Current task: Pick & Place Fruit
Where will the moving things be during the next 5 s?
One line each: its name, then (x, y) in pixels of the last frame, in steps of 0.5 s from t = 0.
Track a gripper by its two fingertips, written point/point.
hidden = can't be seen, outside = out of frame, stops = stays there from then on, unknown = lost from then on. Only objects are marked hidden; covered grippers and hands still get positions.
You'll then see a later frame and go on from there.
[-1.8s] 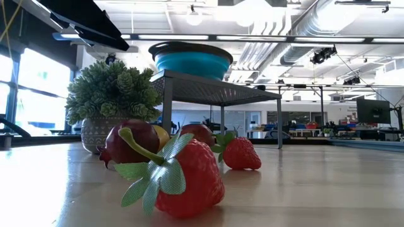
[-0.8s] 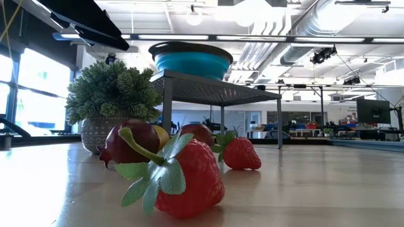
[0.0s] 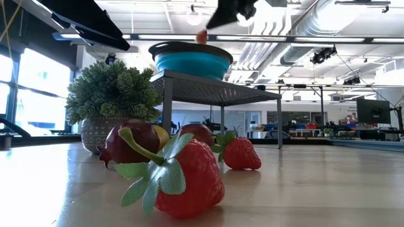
robot's right gripper: (208, 28)/(208, 28) (216, 49)/(216, 49) (215, 54)/(215, 54) (214, 54)/(215, 54) (211, 36)/(213, 38) (215, 15)/(217, 18) (222, 3)/(222, 4) outside outside (242, 9)/(242, 9) (260, 95)/(252, 104)

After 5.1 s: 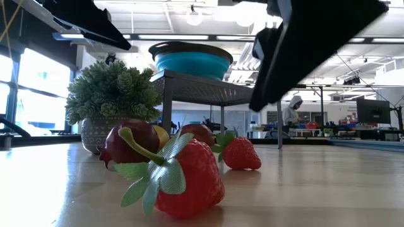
red strawberry: (237, 153) (237, 153) (237, 153) (237, 153) (237, 153) (237, 145) (234, 92) (219, 1) hidden hidden hidden
robot's left gripper: (130, 46)/(124, 39) (130, 46)/(123, 39) (127, 50)/(120, 45) (127, 51)/(120, 46) (127, 51)/(120, 46) (127, 51)/(120, 46) (127, 51)/(120, 46) (127, 51)/(120, 45) (127, 50)/(121, 44) (131, 47)/(127, 46) (132, 45)/(131, 45)
robot's right gripper: (262, 106)/(252, 112) (246, 125)/(243, 127) (241, 148)/(240, 144) (235, 154)/(235, 150) (232, 164)/(233, 158) (234, 164)/(234, 160) (230, 102)/(230, 108) outside outside outside (200, 33)/(203, 36)

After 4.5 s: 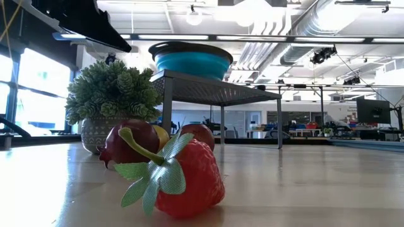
robot's left gripper: (131, 47)/(127, 46) (132, 45)/(131, 45) (132, 45)/(131, 45) (132, 45)/(131, 45) (133, 44)/(131, 44) (139, 30)/(140, 25) (143, 18)/(140, 10) (143, 19)/(140, 9) (141, 17)/(135, 3) (135, 25)/(127, 7) (142, 45)/(135, 32)
robot's right gripper: outside (200, 33)/(203, 36) (204, 57)/(207, 59) (207, 61)/(210, 64) (206, 44)/(210, 48) outside outside outside outside outside (236, 17)/(236, 17)

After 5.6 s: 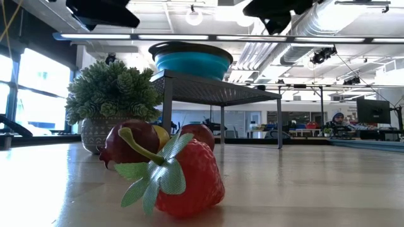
dark red pomegranate: (131, 144) (131, 144) (131, 144) (131, 144) (131, 144) (131, 144) (131, 144) (131, 144) (134, 131) (153, 65) (169, 12)
robot's left gripper: (139, 23)/(131, 6) (136, 45)/(128, 30) (135, 46)/(125, 31) (142, 69)/(135, 45) (140, 106)/(135, 96) (141, 134)/(136, 131) (145, 140)/(141, 138) (142, 155)/(137, 159) (144, 153)/(140, 155) (153, 140)/(150, 136) (182, 16)/outside
robot's right gripper: (242, 14)/(242, 14) (253, 1)/(253, 1) (252, 1)/(252, 1) (252, 1)/(252, 1) (253, 3)/(253, 3) (253, 4)/(253, 4) (253, 4)/(253, 4) (254, 5)/(254, 5) stops

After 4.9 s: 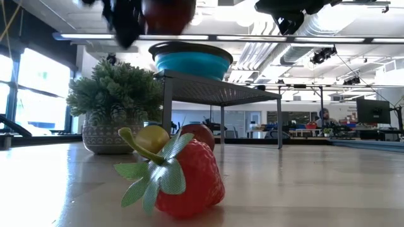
dark red pomegranate: (167, 13) (177, 10) (187, 7) (189, 15) hidden hidden hidden hidden hidden hidden hidden
robot's left gripper: (181, 40)/(177, 13) outside outside (178, 37)/(187, 34) (175, 50)/(184, 46) (174, 55)/(186, 50) (173, 51)/(183, 45) (178, 49)/(180, 48) (175, 24)/(175, 24) outside outside
robot's right gripper: (255, 8)/(255, 8) (258, 2)/(258, 3) (259, 5)/(259, 5) (261, 12)/(261, 12) (261, 12)/(261, 12) (261, 12)/(261, 12) (261, 11)/(261, 12) (261, 11)/(261, 12) (261, 11)/(261, 11) (256, 9)/(256, 10) (256, 8)/(256, 8)

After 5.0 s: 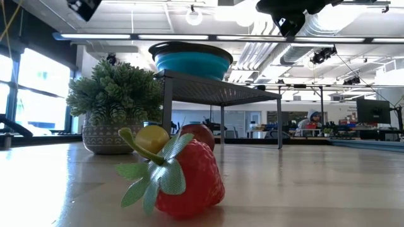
robot's left gripper: outside (104, 17)/(104, 17) outside (145, 11)/(145, 11) (165, 23)/(165, 23) (150, 97)/(150, 97) (149, 98)/(149, 98) (144, 108)/(163, 102) (134, 119)/(180, 110) (128, 124)/(174, 119) (127, 137)/(172, 136)
robot's right gripper: (256, 8)/(256, 8) (272, 1)/(271, 1) outside outside outside (317, 1)/(317, 1) (320, 5)/(320, 5) (320, 11)/(320, 12) stops

